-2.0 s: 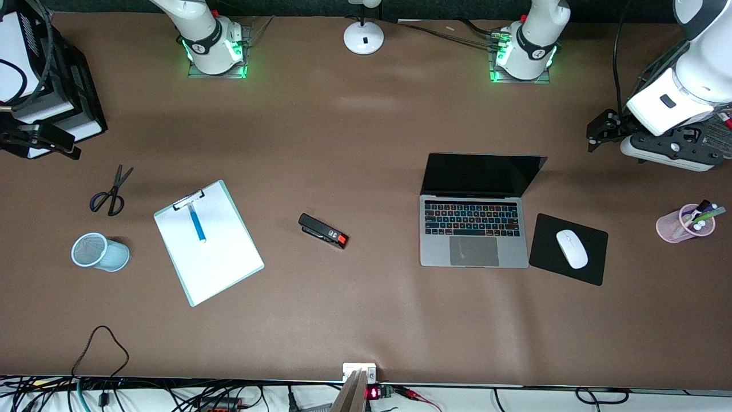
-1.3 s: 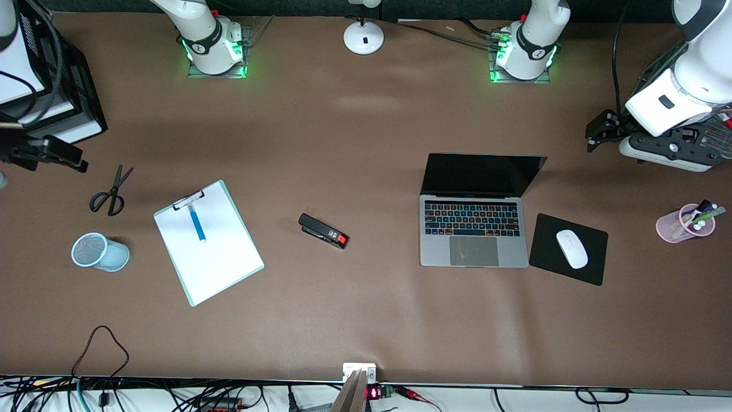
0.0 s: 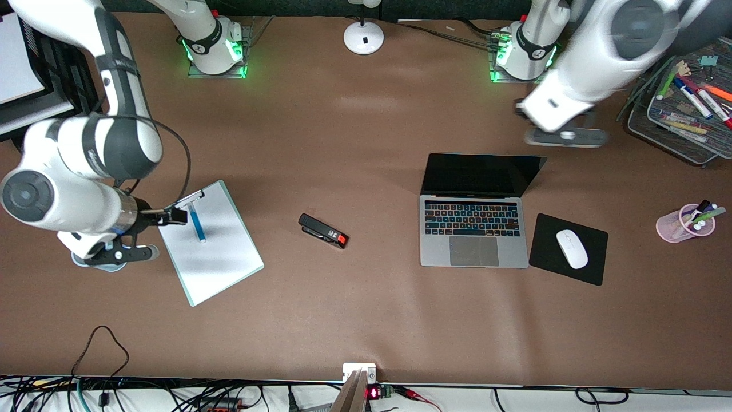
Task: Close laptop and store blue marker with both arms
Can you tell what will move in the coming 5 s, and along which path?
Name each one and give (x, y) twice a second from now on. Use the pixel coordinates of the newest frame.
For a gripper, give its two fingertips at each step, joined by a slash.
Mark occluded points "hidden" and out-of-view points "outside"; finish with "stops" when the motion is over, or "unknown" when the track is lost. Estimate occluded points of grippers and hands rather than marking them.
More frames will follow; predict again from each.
silver laptop: (477, 209) (477, 209) (477, 209) (477, 212) (475, 226) stops
robot's left gripper: (534, 121)/(534, 121) (479, 122)/(479, 122) (479, 138)/(480, 138) (484, 161)/(484, 161) (484, 186)/(484, 186) (481, 209)/(481, 209) (476, 227)/(476, 228) (474, 237)/(475, 237) (478, 249)/(478, 249) (476, 252)/(476, 252) (489, 251)/(489, 251)
robot's right gripper: (144, 224)/(181, 221) (156, 235)/(190, 226) (162, 240)/(194, 229) (169, 241)/(198, 230) (176, 239)/(202, 230) (184, 239)/(205, 231) (188, 241)/(206, 234) (191, 240)/(204, 235) (193, 240)/(205, 235) (198, 238)/(203, 236) (195, 244)/(200, 242)

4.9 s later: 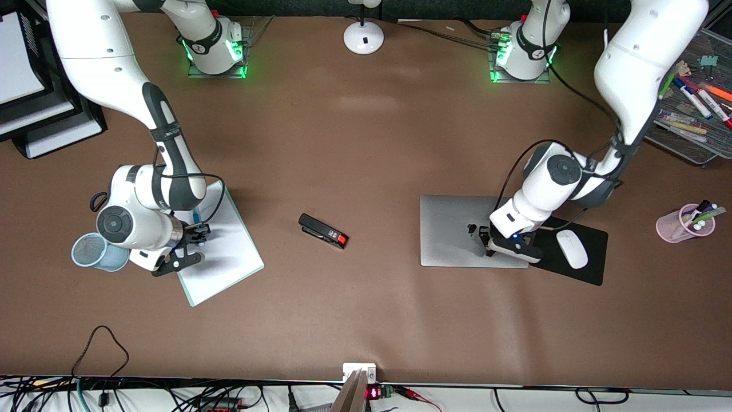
blue marker: (197, 222) (173, 242) (135, 255) (82, 246) (58, 231) (60, 229) (67, 236) (75, 238) (83, 238) (91, 239) (90, 242)
robot's left gripper: (486, 253)/(487, 253) (511, 220)/(512, 221) (525, 187)/(546, 192) (557, 171)/(603, 179) (586, 165)/(633, 171) (599, 156)/(646, 160) (598, 155)/(645, 159) (591, 151)/(637, 155) stops
robot's right gripper: (196, 241)/(202, 239) (176, 262)/(182, 260) (140, 267)/(147, 263) (83, 257)/(90, 251) (57, 232)/(62, 224) (65, 227)/(68, 220) (68, 234)/(71, 228) (78, 234)/(81, 228) (84, 235)/(87, 229) stops

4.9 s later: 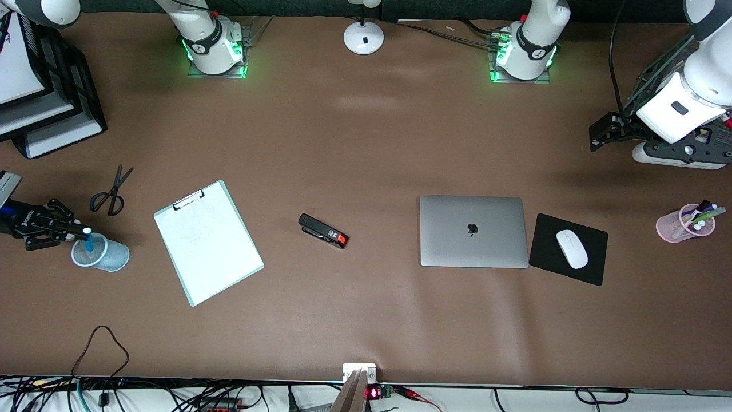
robot's right gripper: (90, 237)/(93, 232) (95, 241)/(97, 236) (94, 243)/(97, 238) (98, 244)/(100, 238) (82, 252)/(93, 226) (55, 245)/(68, 210) (51, 245)/(63, 207) (66, 245)/(77, 204) (99, 249)/(108, 207) (109, 249)/(124, 207) (112, 228)/(135, 193)

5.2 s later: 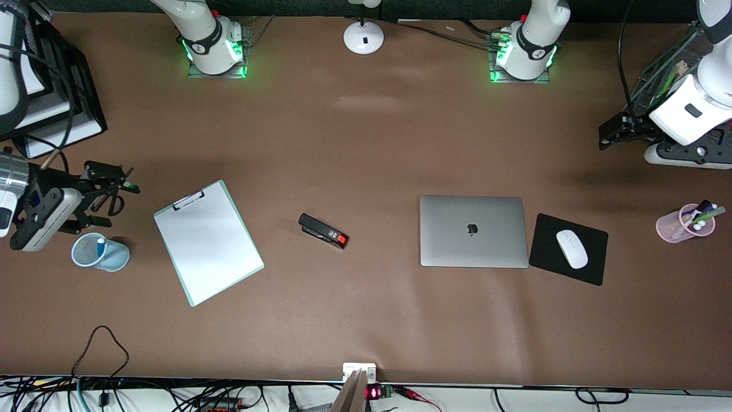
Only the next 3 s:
robot's right gripper: (111, 222)/(137, 191) (111, 201)/(147, 185) (61, 171)/(105, 166) (44, 159)/(90, 161) (48, 154)/(92, 156) (48, 138)/(92, 139) (48, 136)/(92, 138)

